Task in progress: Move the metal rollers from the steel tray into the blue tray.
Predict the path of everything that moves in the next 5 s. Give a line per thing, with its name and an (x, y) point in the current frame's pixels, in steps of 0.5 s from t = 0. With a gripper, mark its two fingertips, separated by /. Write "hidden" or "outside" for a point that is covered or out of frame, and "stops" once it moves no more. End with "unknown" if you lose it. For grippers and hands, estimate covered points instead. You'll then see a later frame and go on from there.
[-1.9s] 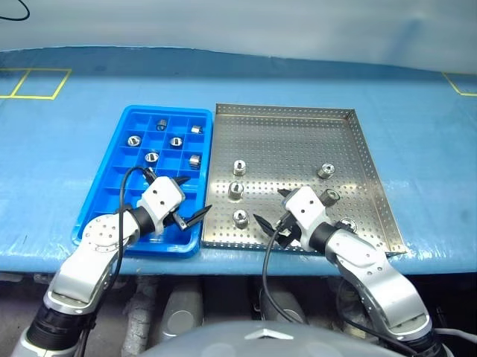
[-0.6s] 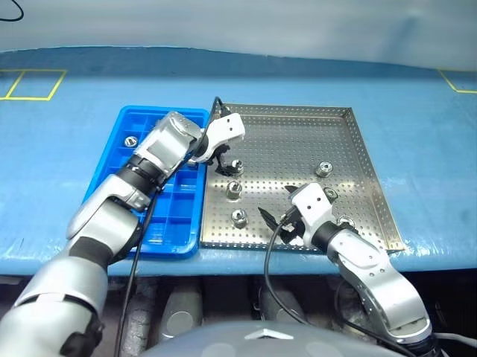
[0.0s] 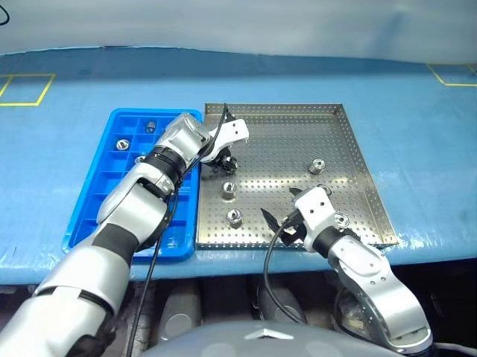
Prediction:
metal roller: (230, 164) (200, 121) (140, 160) (127, 171) (124, 173) (118, 176) (113, 179) (110, 181) (110, 180) hidden hidden
metal roller: (229, 190) (229, 190) (240, 190) (240, 190) (237, 190) (233, 190) (229, 190) (229, 181) (211, 145) (159, 177) (141, 192)
metal roller: (235, 218) (235, 219) (243, 218) (244, 218) (241, 218) (238, 218) (235, 217) (234, 217) (236, 217) (244, 217) (245, 217)
metal roller: (317, 167) (317, 167) (331, 173) (331, 173) (328, 172) (323, 169) (318, 167) (316, 166) (319, 168) (331, 173) (334, 175)
metal roller: (321, 193) (322, 193) (334, 199) (334, 200) (331, 198) (326, 196) (322, 194) (320, 193) (323, 194) (334, 200) (336, 202)
metal roller: (339, 221) (339, 222) (350, 229) (350, 229) (347, 228) (343, 225) (339, 222) (337, 221) (340, 223) (350, 230) (352, 232)
left gripper: (233, 158)/(232, 171) (204, 117)/(211, 129) (145, 154)/(151, 164) (130, 163)/(144, 173) (125, 163)/(152, 173) (170, 168)/(185, 184) (215, 173)/(217, 196) (233, 169)/(232, 189) (212, 139)/(217, 153) (160, 171)/(168, 183) (140, 183)/(152, 195)
right gripper: (261, 208)/(289, 188) (253, 205)/(281, 183) (239, 207)/(263, 184) (234, 209)/(257, 185) (233, 210)/(258, 187) (239, 214)/(264, 191) (245, 217)/(271, 195) (247, 217)/(273, 195) (240, 215)/(266, 191) (215, 215)/(239, 187) (213, 216)/(236, 189)

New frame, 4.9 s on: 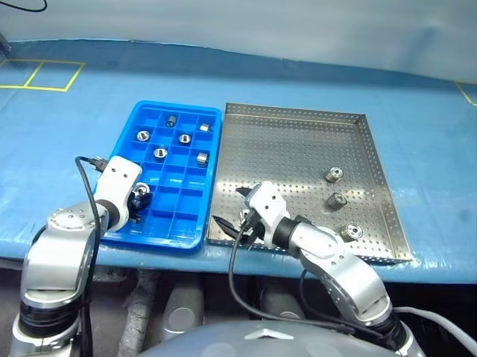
metal roller: hidden hidden hidden (109, 181) (109, 181) hidden hidden hidden (144, 164) hidden hidden
metal roller: (141, 191) (144, 195) hidden hidden hidden (130, 203) (137, 200) (148, 194) (151, 192) (144, 195) (141, 197)
metal roller: (245, 216) (246, 217) (239, 217) (233, 217) (233, 215) (214, 174) (176, 162) (136, 188) (112, 203) hidden hidden
metal roller: (334, 175) (335, 175) (323, 170) (315, 166) (314, 166) (316, 167) (326, 171) (339, 178) (343, 180) (336, 176) (333, 175)
metal roller: (336, 202) (337, 202) (327, 196) (319, 192) (319, 191) (320, 193) (329, 198) (341, 204) (345, 206) (338, 203) (336, 201)
metal roller: (352, 232) (353, 232) (343, 225) (336, 220) (336, 220) (337, 221) (345, 227) (355, 235) (359, 238) (353, 234) (351, 232)
left gripper: (142, 184)/(151, 196) (135, 179)/(154, 193) (193, 185)/(199, 209) (240, 193)/(235, 225) (239, 205)/(235, 227) (218, 168)/(223, 181) (180, 157)/(189, 167) (139, 182)/(148, 191) (126, 190)/(143, 200) (139, 183)/(168, 194) (137, 188)/(159, 196)
right gripper: (212, 216)/(236, 189) (215, 216)/(238, 189) (233, 226)/(256, 200) (246, 234)/(270, 208) (245, 231)/(269, 206) (233, 220)/(256, 194) (215, 218)/(235, 188) (197, 223)/(214, 190) (191, 224)/(208, 190) (201, 218)/(219, 186) (201, 214)/(221, 182)

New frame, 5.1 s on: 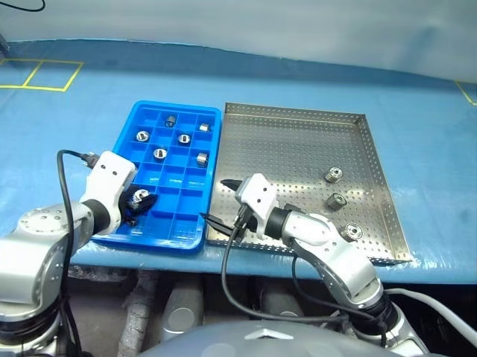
metal roller: hidden (126, 172) (131, 169) (127, 172) (118, 177) (116, 178) (116, 177) (123, 174) (129, 171) (126, 173) (120, 176)
metal roller: (141, 196) (139, 198) (143, 195) (140, 198) (132, 203) (130, 204) (131, 203) (136, 200) (141, 197) (139, 198) (133, 202)
metal roller: hidden hidden hidden (108, 216) (101, 222) (99, 224) (100, 223) (105, 219) (111, 215) (108, 217) (103, 222)
metal roller: (334, 175) (332, 174) (336, 176) hidden (323, 168) (322, 168) (262, 161) (195, 159) (180, 169) (173, 175) (166, 180)
metal roller: (336, 202) (334, 201) (338, 203) hidden (325, 196) (326, 196) hidden (332, 199) (337, 202) (335, 201) (330, 198)
metal roller: (351, 232) (350, 231) (353, 234) hidden (341, 227) (341, 226) (343, 226) (348, 229) (353, 233) (351, 232) (346, 228)
left gripper: (139, 187)/(157, 196) (133, 204)/(140, 209) (143, 174)/(150, 176) (221, 174)/(225, 177) (250, 197)/(253, 201) (252, 208)/(254, 211) (234, 212)/(237, 215) (214, 216)/(215, 219) (209, 223)/(211, 226) stops
right gripper: (200, 213)/(220, 181) (200, 213)/(220, 181) (200, 216)/(219, 184) (271, 177)/(295, 162) (302, 160)/(329, 156) (312, 164)/(331, 162) (253, 162)/(268, 154) (188, 165)/(200, 152) (172, 174)/(185, 163) (214, 172)/(233, 164) (291, 165)/(315, 162)

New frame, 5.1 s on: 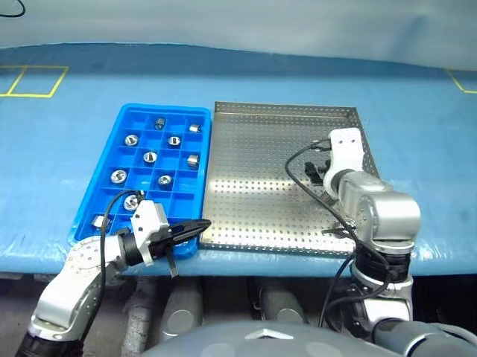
metal roller: (118, 176) (115, 178) (115, 178) (114, 179) (119, 176) (128, 171) (130, 171) (128, 173) (116, 179) (110, 182) (110, 183)
metal roller: (132, 202) (130, 205) (129, 205) (128, 205) (133, 202) (141, 197) (142, 197) (141, 199) (130, 205) (126, 208) (126, 209)
metal roller: (101, 222) (98, 225) (98, 225) (97, 225) (102, 222) (110, 216) (111, 215) (110, 217) (100, 225) (95, 230) (95, 230)
metal roller: (165, 181) (164, 182) (163, 182) (162, 183) (167, 181) (175, 178) (177, 178) (175, 178) (165, 183) (160, 185) (159, 185)
metal roller: (329, 197) (326, 196) (325, 198) (304, 179) (212, 159) (191, 187) (192, 198) (193, 203) (185, 205) (180, 207) (180, 207)
metal roller: (345, 228) (341, 225) (341, 225) (341, 224) (346, 228) (353, 233) hidden hidden (342, 224) (340, 221) (307, 201)
left gripper: (209, 220)/(211, 223) (214, 218)/(216, 221) (217, 219)/(219, 222) (224, 216)/(226, 219) (212, 230)/(214, 233) (203, 235)/(205, 238) (213, 229)/(215, 232) (226, 231)/(228, 234) (234, 227)/(236, 230) (226, 228)/(228, 231) (225, 230)/(227, 233)
right gripper: (306, 164)/(332, 161) (311, 187)/(336, 184) (309, 195)/(334, 192) (292, 178)/(312, 173) (198, 162)/(218, 153) (181, 192)/(197, 180) (219, 192)/(239, 182) (283, 179)/(308, 174) (317, 205)/(347, 204) (324, 222)/(349, 215) (296, 205)/(315, 194)

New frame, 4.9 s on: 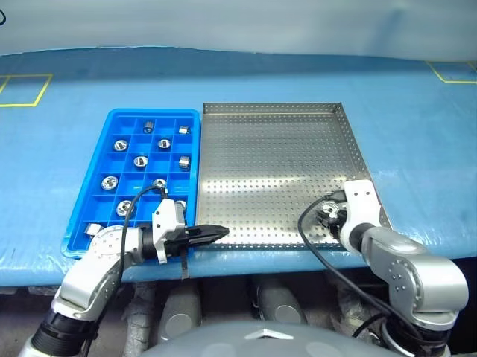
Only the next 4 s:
metal roller: (110, 183) (113, 181) (132, 170) (133, 170) (134, 170) (125, 175) (120, 177) (117, 178) (116, 178)
metal roller: (125, 209) (127, 207) (145, 197) (145, 196) (147, 196) (138, 201) (134, 203) stops
metal roller: (94, 231) (97, 228) (113, 215) (115, 214) (116, 213) (107, 220) (103, 222) (100, 223) (99, 224)
metal roller: (159, 185) (162, 184) hidden (180, 178) (182, 177) (172, 180) hidden hidden hidden
metal roller: (180, 207) (182, 207) hidden hidden (198, 202) (190, 204) (187, 205) stops
metal roller: (329, 210) (221, 164) (157, 199) (162, 215) (161, 227) (154, 233) (152, 235) stops
left gripper: (227, 228)/(230, 231) (214, 237)/(216, 239) (206, 256)/(209, 259) (210, 254)/(212, 257) (212, 251)/(214, 254) (215, 246)/(216, 249) (214, 217)/(216, 220) (212, 182)/(214, 185) (212, 169)/(215, 172)
right gripper: (317, 214)/(337, 204) (211, 170)/(226, 157) (148, 208)/(164, 193) (155, 224)/(169, 208) (164, 192)/(185, 174) (260, 180)/(286, 169) (279, 187)/(307, 175) (273, 196)/(302, 181) (271, 199)/(301, 184)

